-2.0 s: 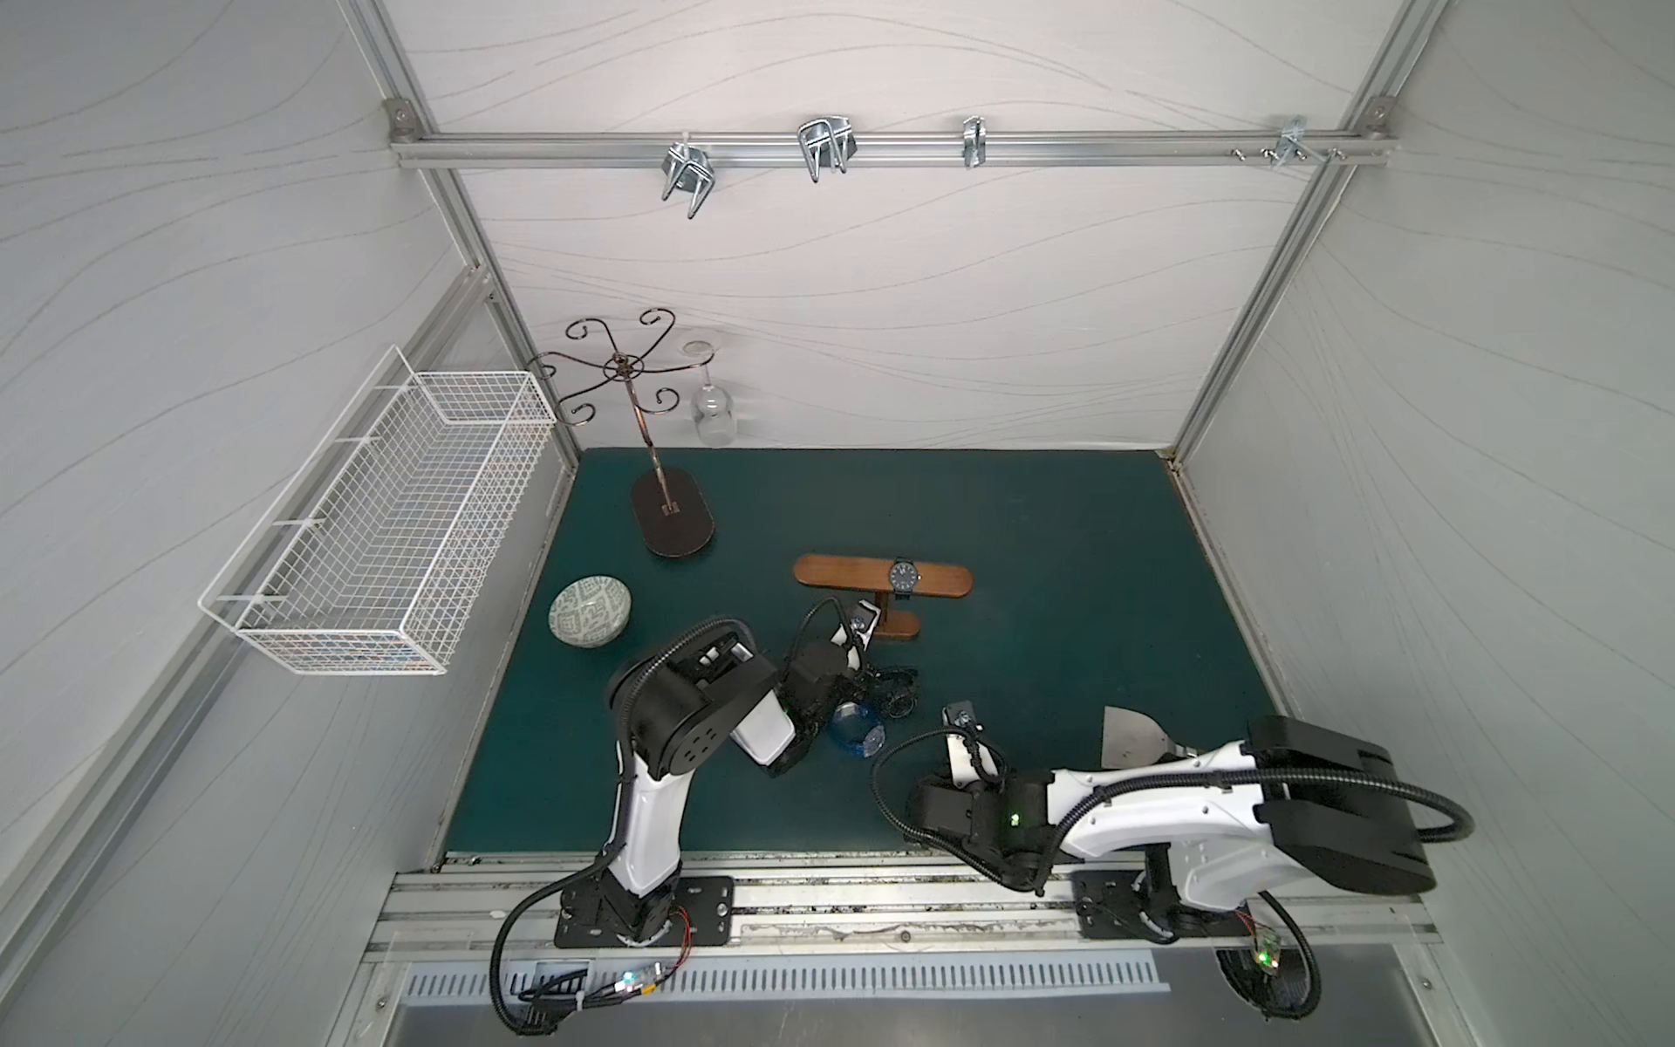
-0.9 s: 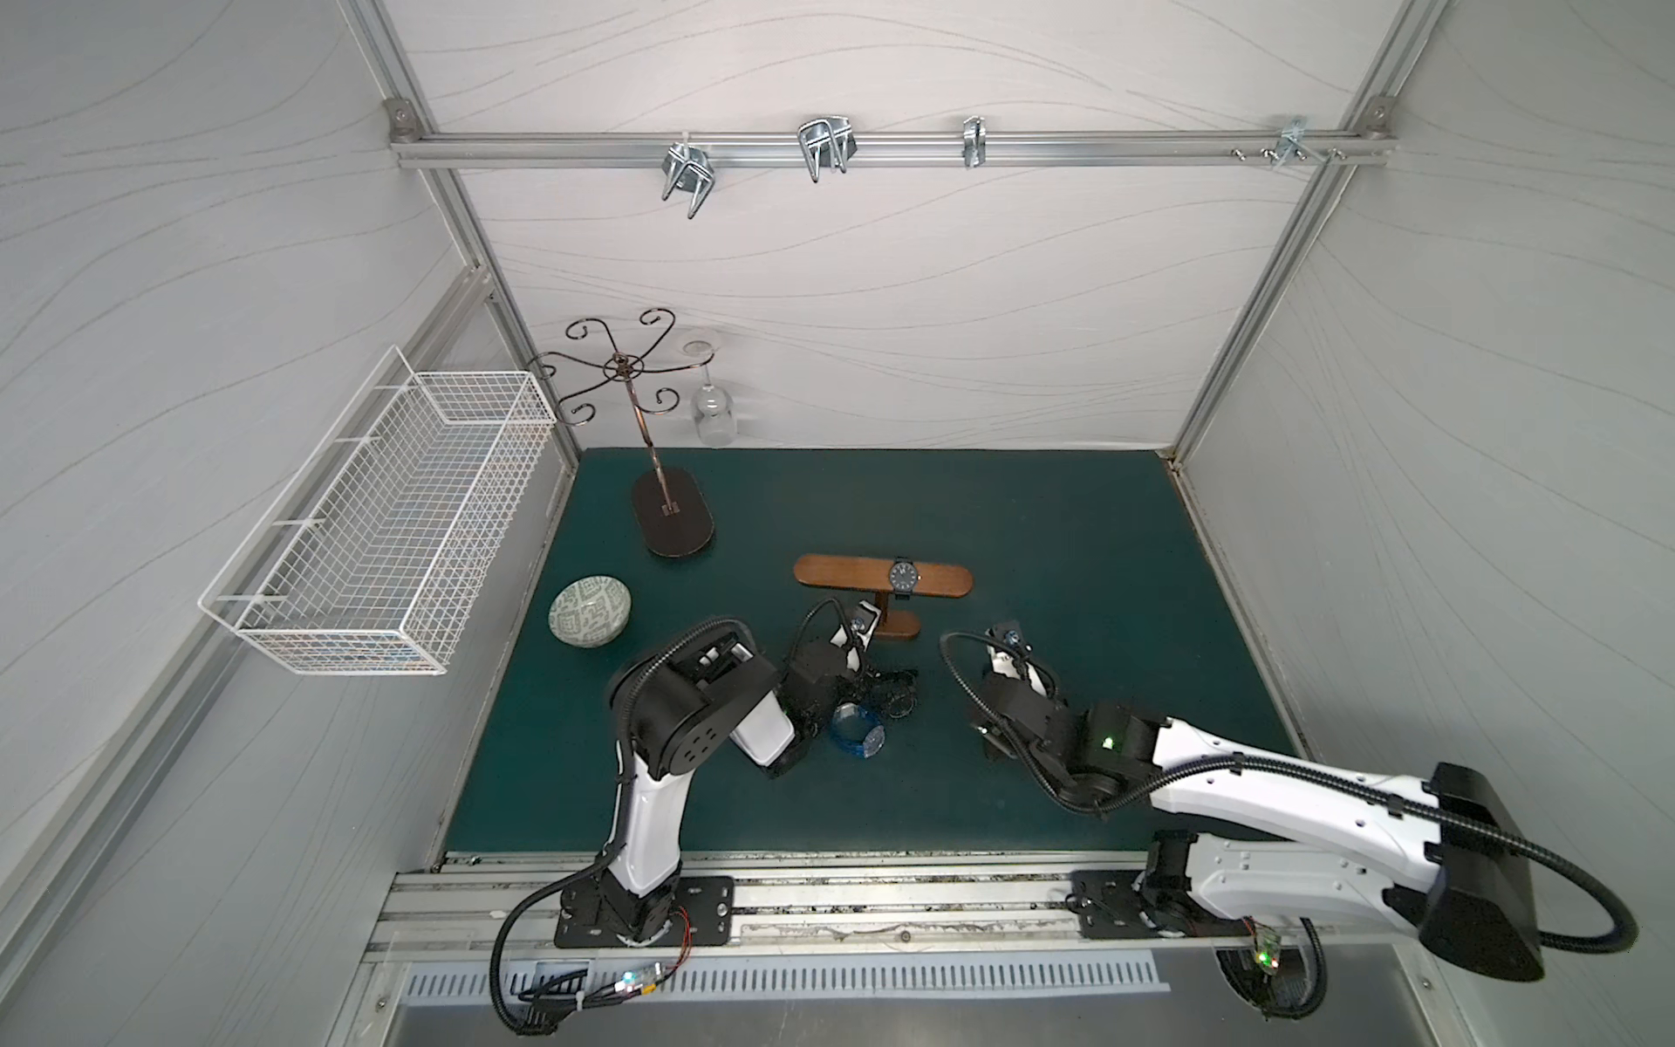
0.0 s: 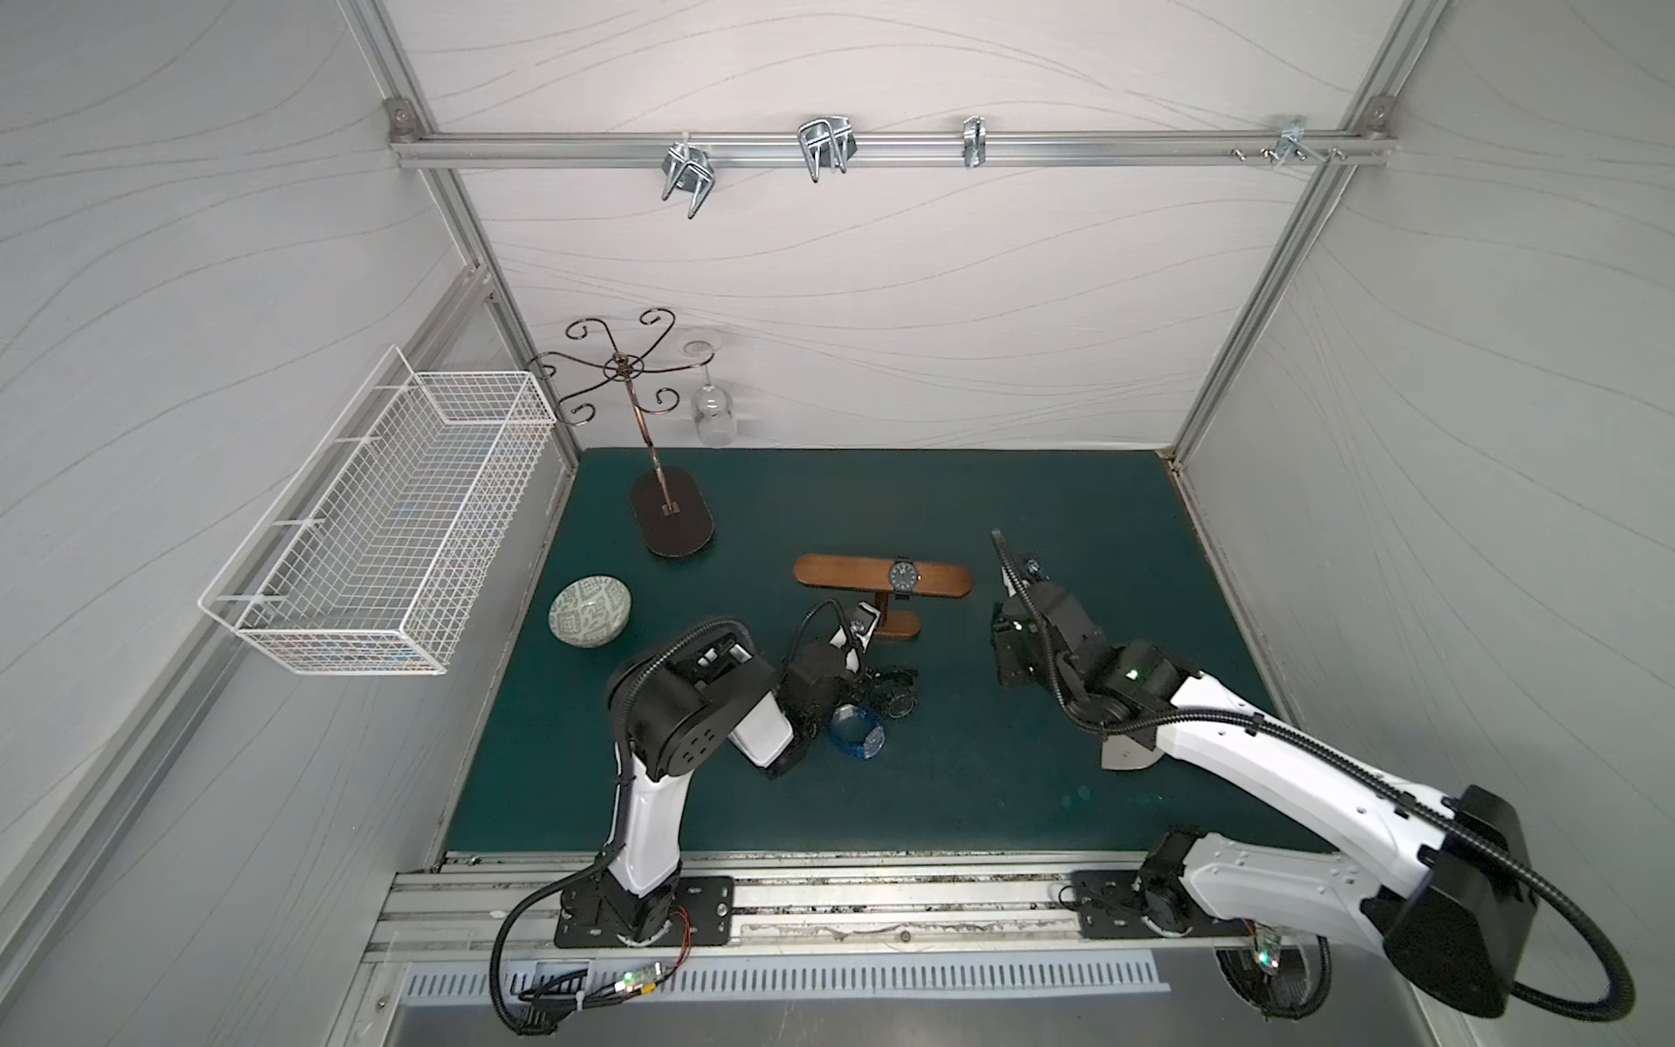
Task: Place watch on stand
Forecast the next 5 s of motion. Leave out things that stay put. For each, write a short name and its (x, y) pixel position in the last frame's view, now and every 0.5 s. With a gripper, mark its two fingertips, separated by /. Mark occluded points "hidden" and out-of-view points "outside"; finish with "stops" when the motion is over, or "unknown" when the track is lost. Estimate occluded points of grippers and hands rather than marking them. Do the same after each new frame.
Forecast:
right gripper: (1000, 644)/(1002, 633) (989, 612)/(992, 602) (983, 602)/(985, 591) (976, 594)/(979, 584) (974, 592)/(976, 581) (969, 589)/(971, 579) (961, 589)/(964, 578) (953, 592)/(955, 581) (945, 589)/(947, 578) stops

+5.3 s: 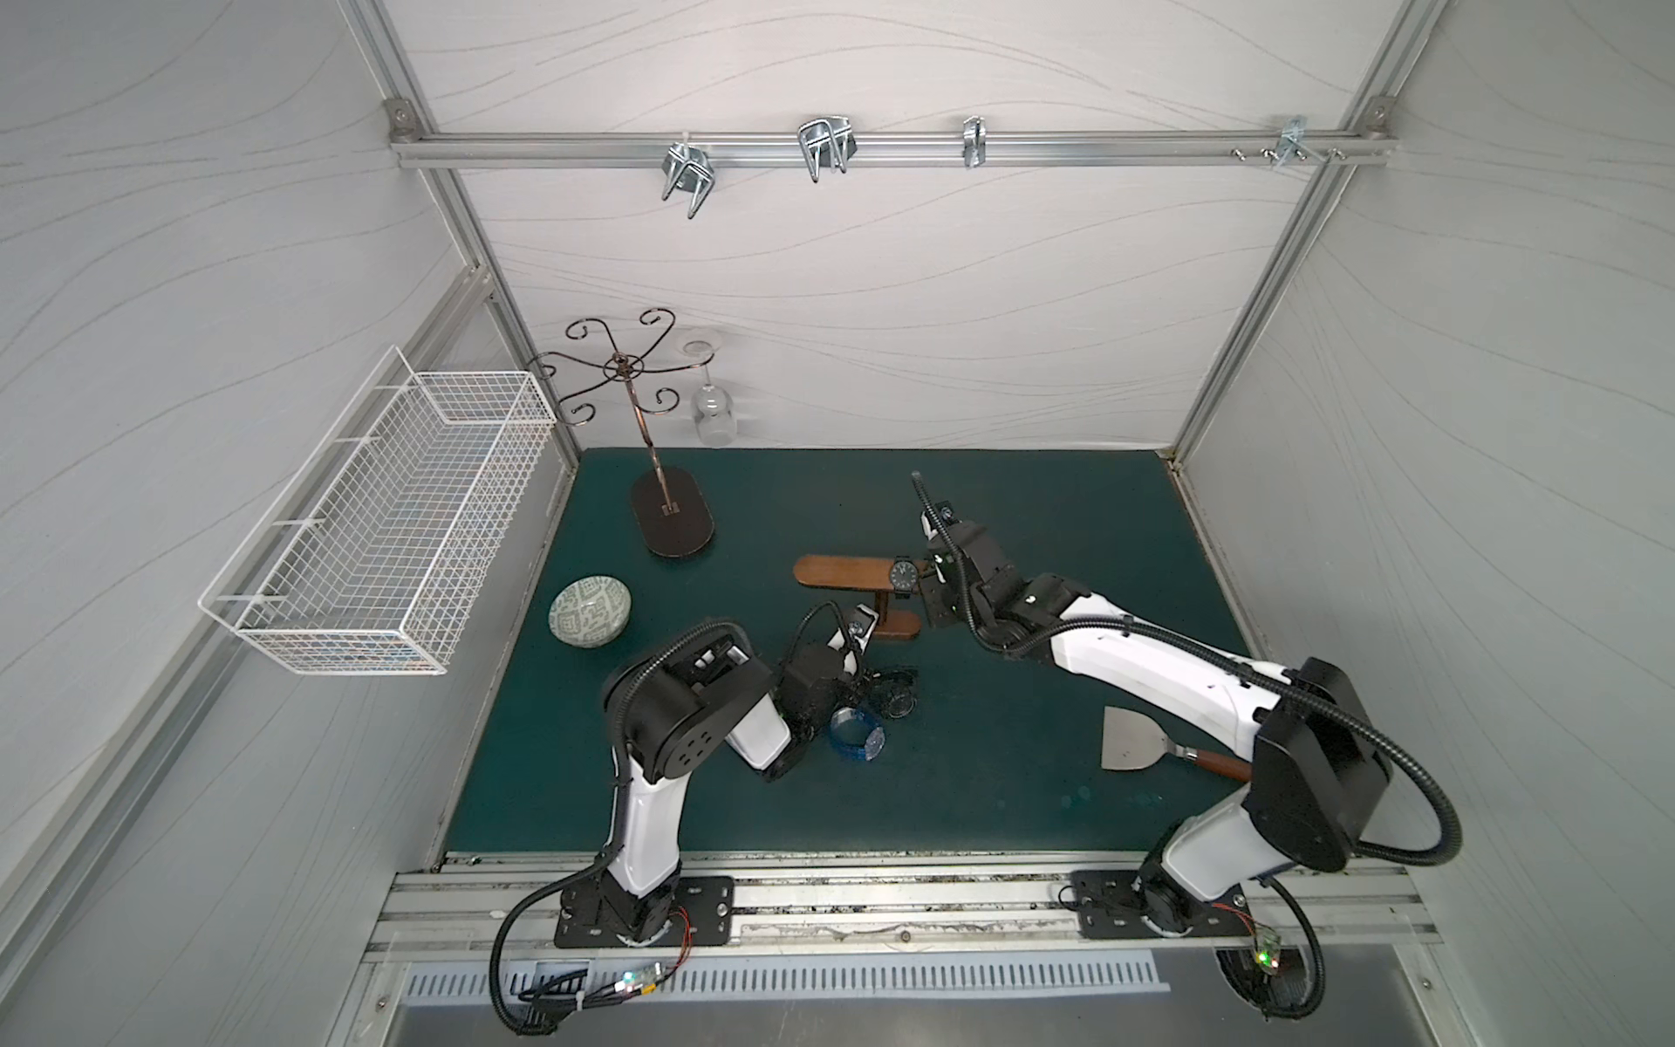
right gripper: (929, 586)/(932, 576) (929, 586)/(932, 576) (928, 588)/(930, 573) (926, 589)/(929, 570) (928, 592)/(930, 567) (938, 592)/(941, 566) (954, 593)/(956, 567) (942, 584)/(945, 558) (935, 577)/(940, 551) (944, 586)/(946, 561) (961, 606)/(964, 583)

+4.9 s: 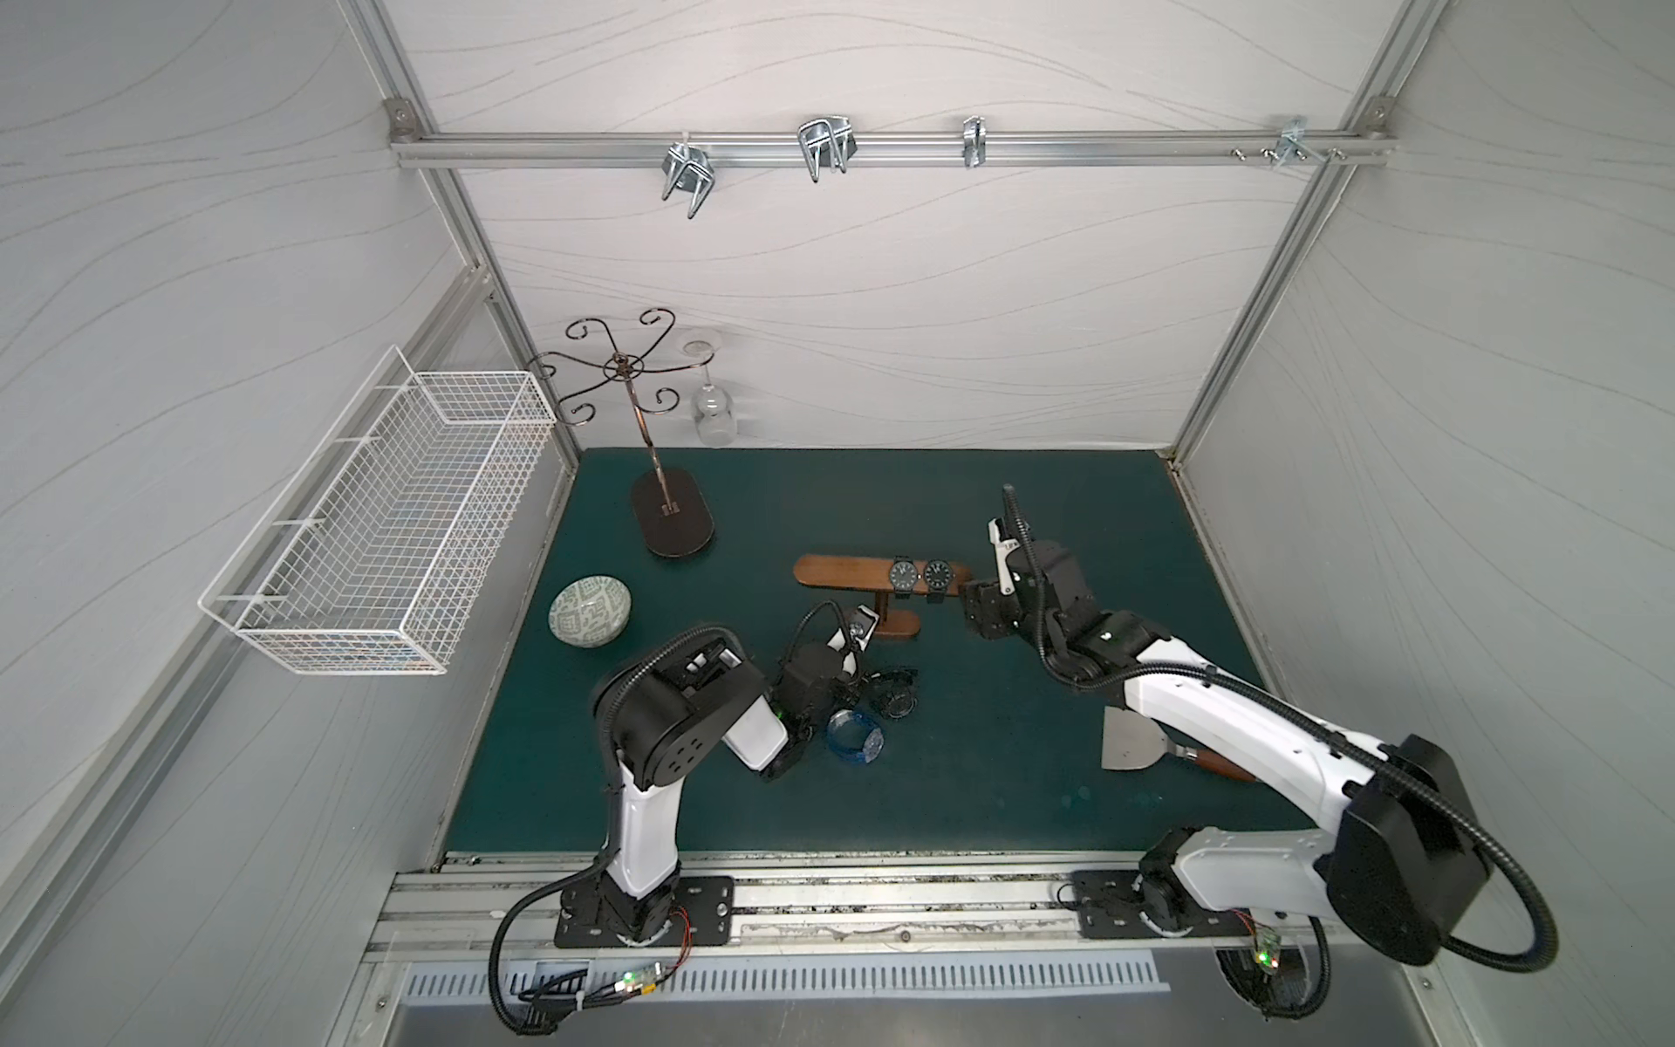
left gripper: (858, 696)/(866, 715) (854, 694)/(864, 713) (848, 691)/(858, 709) (827, 689)/(841, 709) (821, 708)/(834, 731) (843, 750)/(852, 776) (857, 765)/(864, 791) (861, 740)/(871, 766) stops
right gripper: (960, 607)/(963, 584) (963, 603)/(965, 580) (966, 607)/(968, 584) (976, 602)/(978, 580) (996, 597)/(995, 577) (1010, 618)/(1006, 599) (1021, 643)/(1015, 624) stops

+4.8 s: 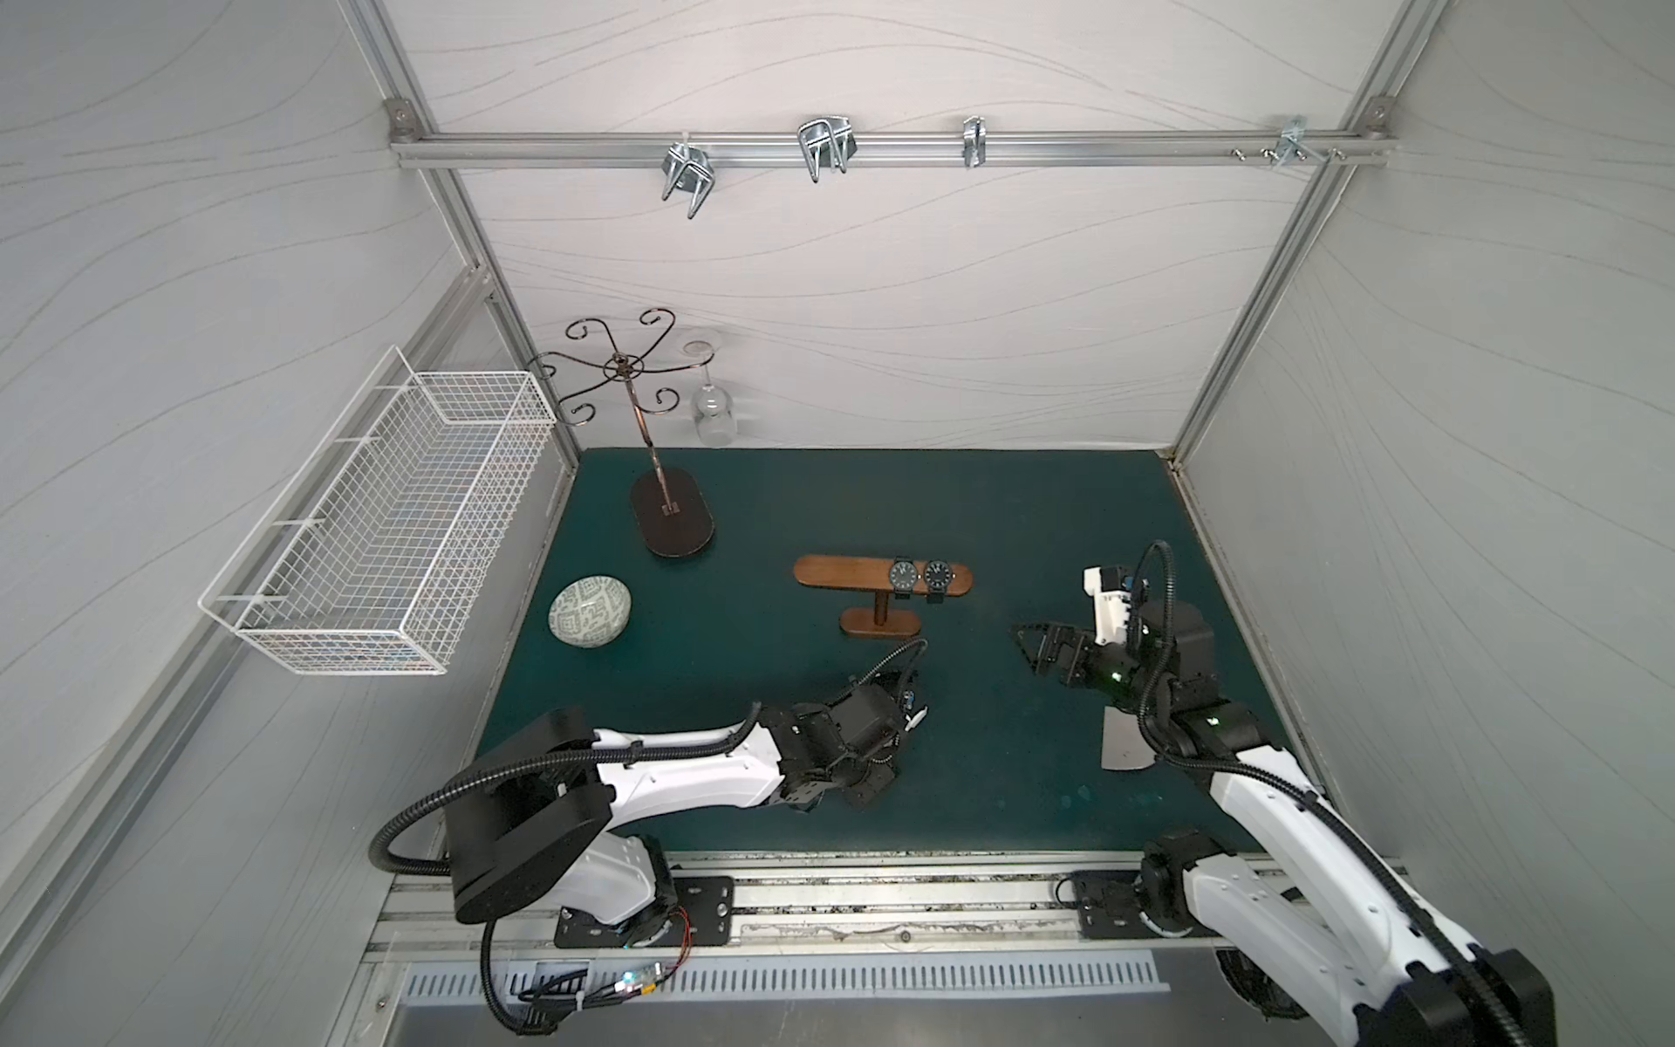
blue wristwatch: hidden hidden hidden hidden hidden hidden hidden hidden (868, 664) (896, 641) (899, 645)
left gripper: (864, 738)/(874, 764) (856, 730)/(872, 754) (853, 725)/(872, 746) (856, 723)/(870, 740) (858, 725)/(866, 735) (859, 722)/(866, 730) (862, 704)/(866, 713) (864, 687)/(866, 696) (871, 667)/(871, 677) (890, 643)/(890, 651) (891, 645)/(891, 653)
right gripper: (1021, 647)/(1015, 626) (1021, 647)/(1015, 626) (1018, 647)/(1013, 628) (1018, 647)/(1013, 628) (1018, 647)/(1013, 628) (1014, 648)/(1011, 629) (995, 657)/(1003, 631) (976, 666)/(996, 634) (958, 674)/(985, 638) (940, 679)/(959, 643) (907, 669)/(924, 634)

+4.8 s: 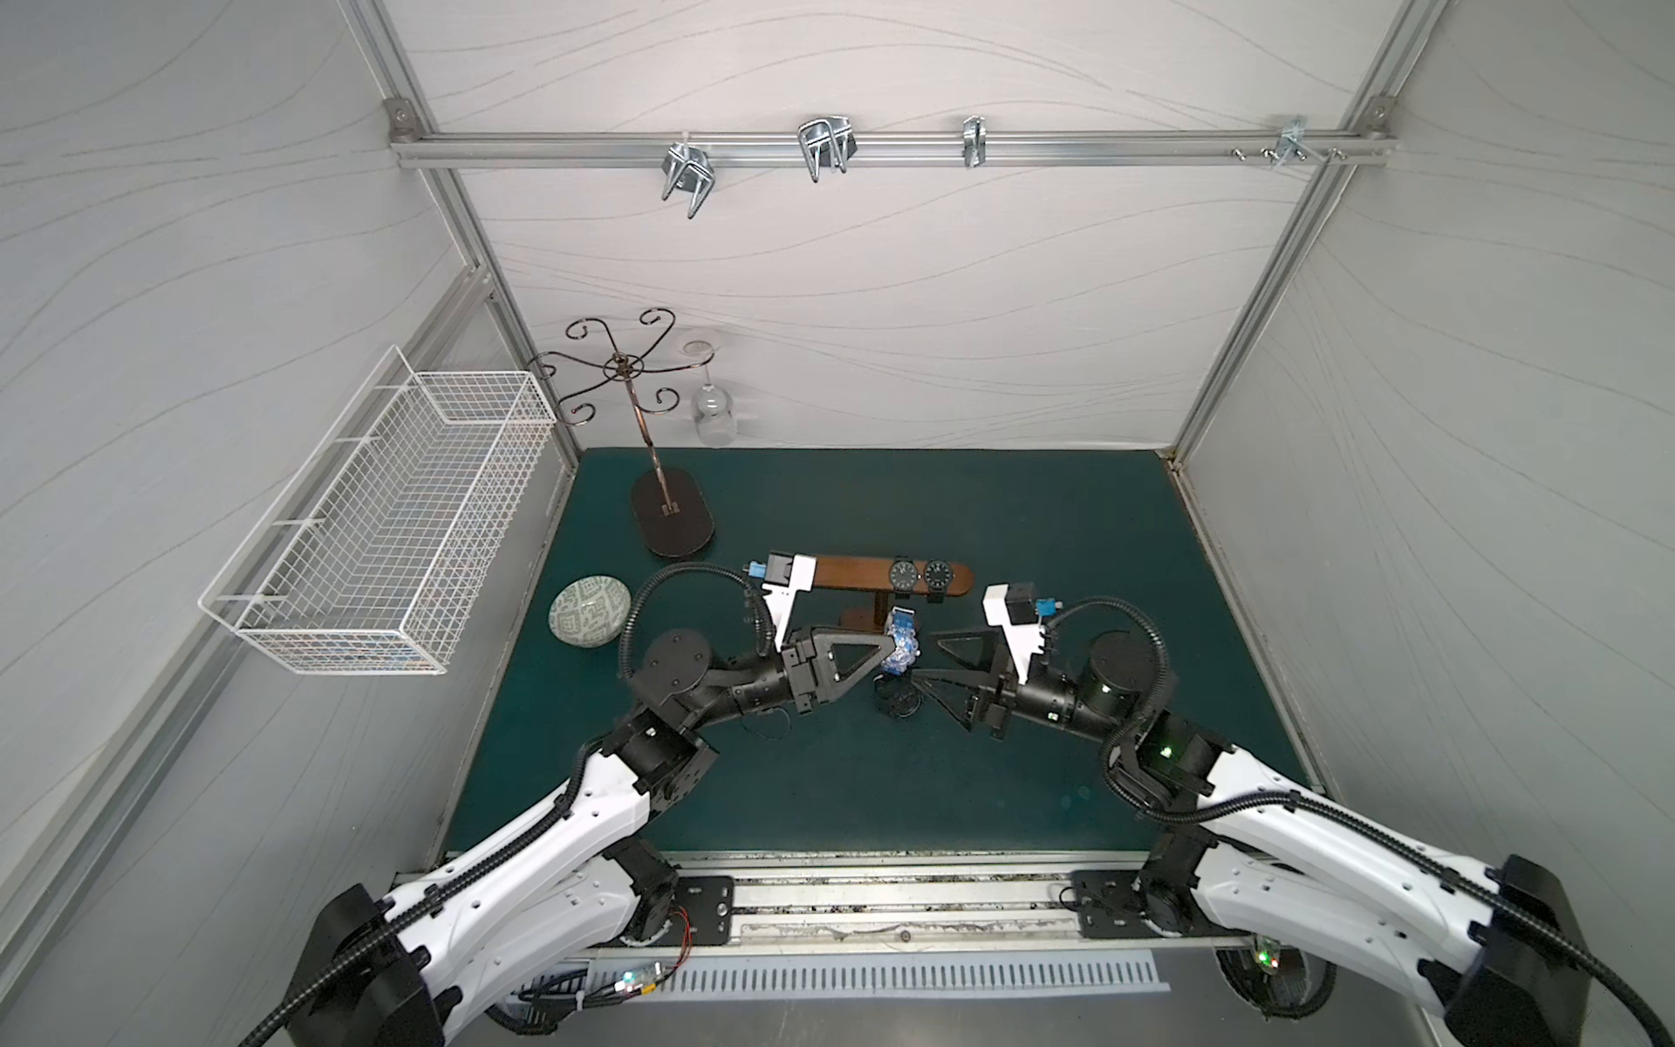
left gripper: (892, 641)/(892, 649) (888, 653)/(888, 661) (887, 654)/(887, 662) (887, 654)/(887, 662) (885, 659)/(885, 673) (864, 666)/(851, 689) (868, 706)/(857, 741) (883, 702)/(877, 740) (898, 690)/(898, 729) (906, 686)/(906, 725) (908, 683)/(908, 720)
right gripper: (908, 675)/(929, 639) (904, 657)/(915, 625) (897, 656)/(908, 627) (899, 652)/(906, 633) (905, 645)/(908, 634) (922, 637)/(924, 629) (931, 641)/(933, 630) (927, 650)/(930, 641) stops

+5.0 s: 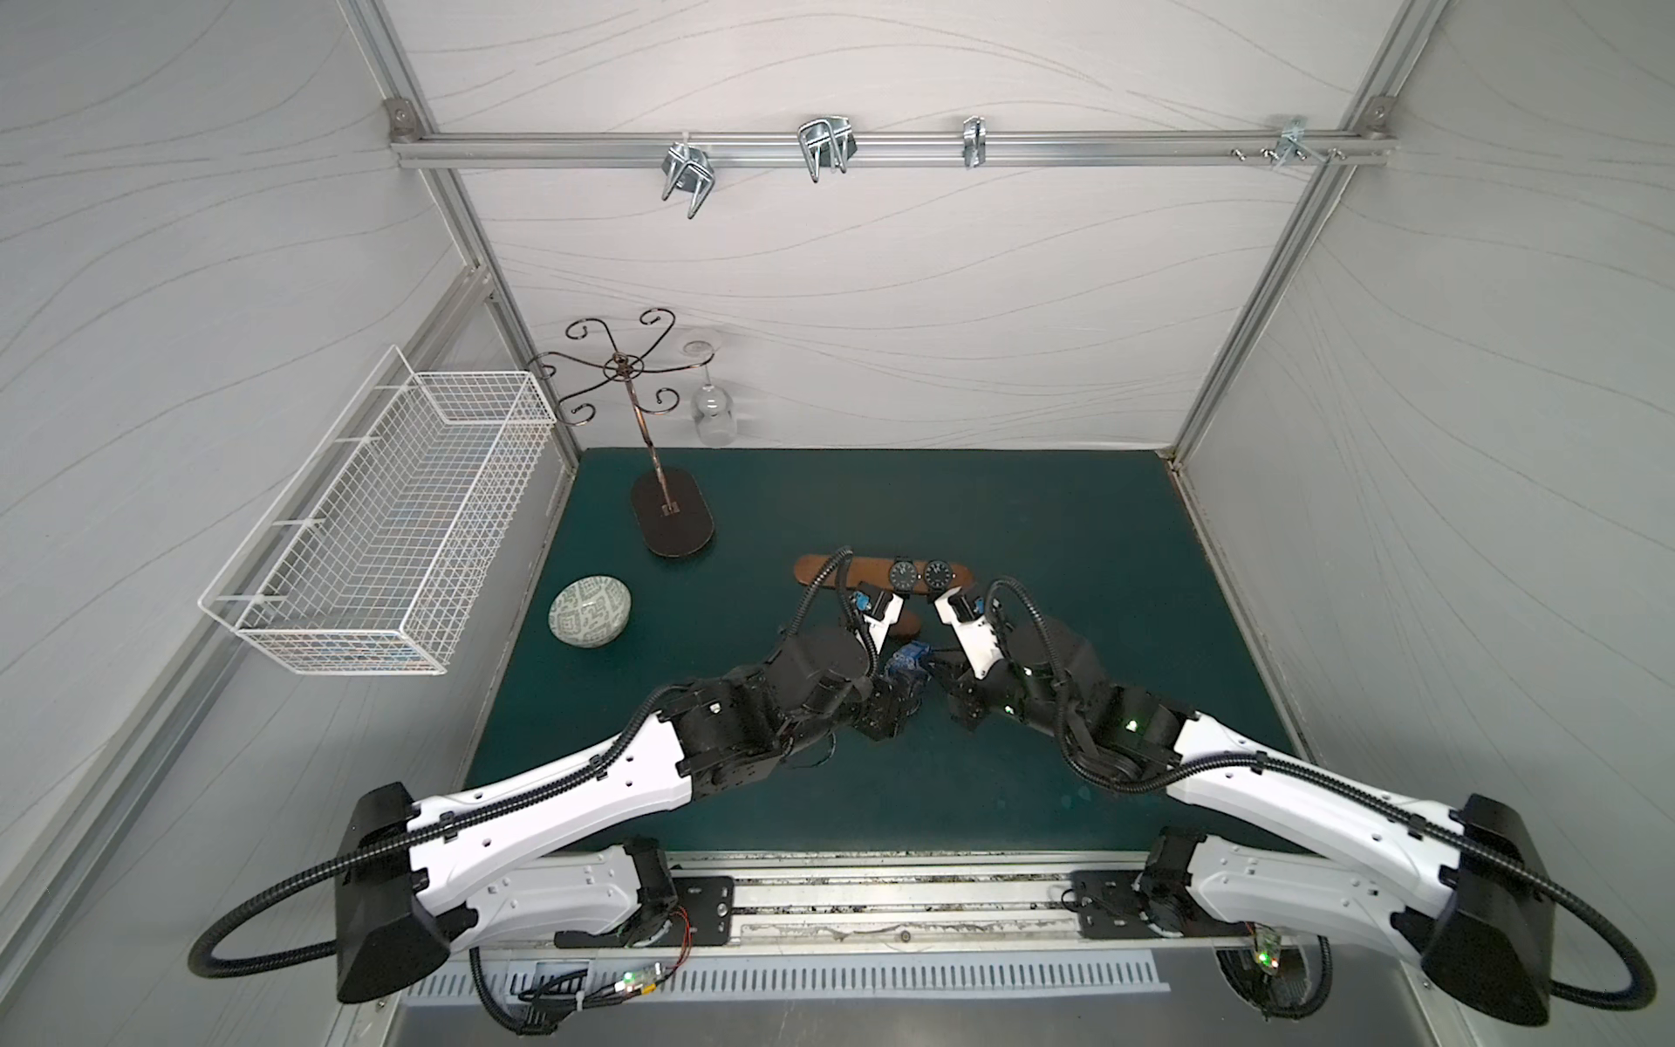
blue wristwatch: (908, 667) (908, 667) (908, 667) (908, 667) (908, 667) (906, 669) (884, 654) (822, 610) hidden hidden hidden
left gripper: (908, 683)/(908, 720) (911, 681)/(911, 717) (911, 673)/(911, 709) (907, 670)/(907, 700) (903, 671)/(903, 689) (898, 674)/(898, 684) (877, 660)/(877, 670) (821, 620)/(821, 630) (788, 587)/(788, 598) (777, 573)/(777, 584) (780, 572)/(780, 582)
right gripper: (921, 662)/(924, 654) (921, 662)/(924, 654) (921, 662)/(924, 654) (921, 662)/(924, 654) (920, 664)/(926, 651) (919, 670)/(934, 648) (933, 654)/(959, 636) (982, 582)/(1005, 577) (990, 569)/(1009, 556) (980, 577)/(997, 563) (971, 583)/(987, 569)

